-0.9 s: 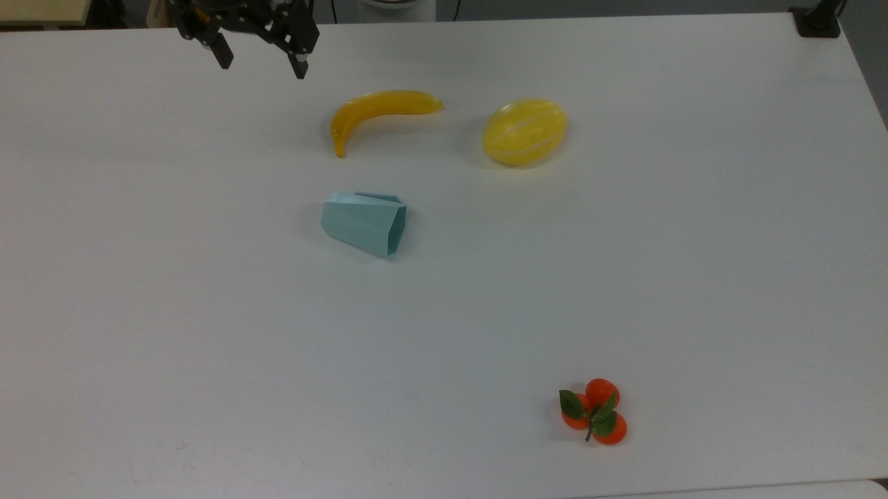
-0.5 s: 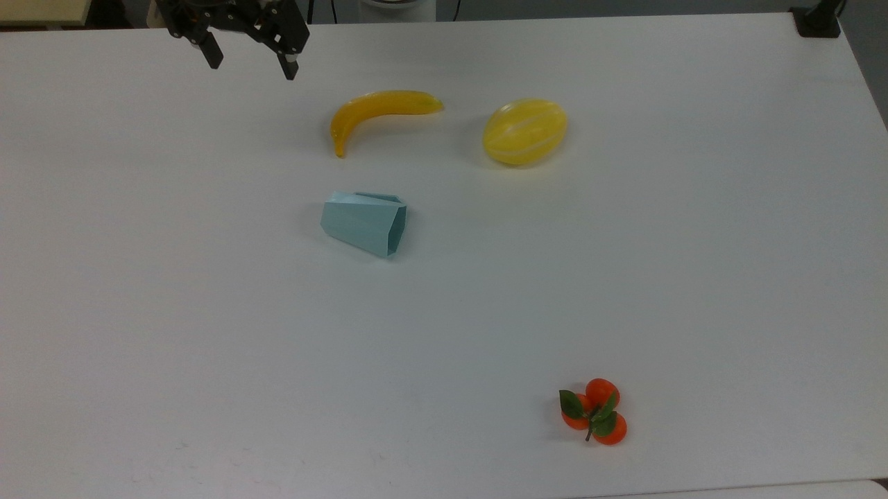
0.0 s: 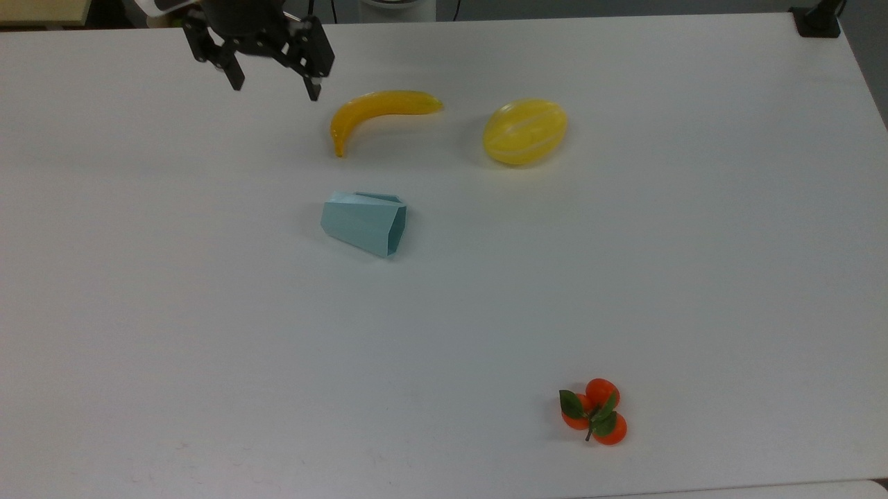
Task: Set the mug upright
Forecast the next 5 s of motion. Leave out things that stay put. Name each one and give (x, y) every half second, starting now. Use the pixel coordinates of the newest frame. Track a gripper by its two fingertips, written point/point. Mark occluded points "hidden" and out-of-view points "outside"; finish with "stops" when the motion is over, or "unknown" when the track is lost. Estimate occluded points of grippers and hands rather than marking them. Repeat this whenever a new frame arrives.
light blue hexagonal mug: (365, 223) (365, 223) (365, 223) (365, 223) (365, 223) (369, 214) (376, 211) (370, 237) (367, 261) stops
gripper: (244, 87)/(313, 97) (302, 149)/(369, 165) (358, 170)/(418, 193) (356, 191)/(414, 213) (351, 201)/(405, 222) (357, 220)/(383, 230) (361, 224)/(368, 227) (335, 240)/(337, 241) (326, 269)/(329, 270) (329, 269)/(340, 272) (291, 231)/(345, 254)

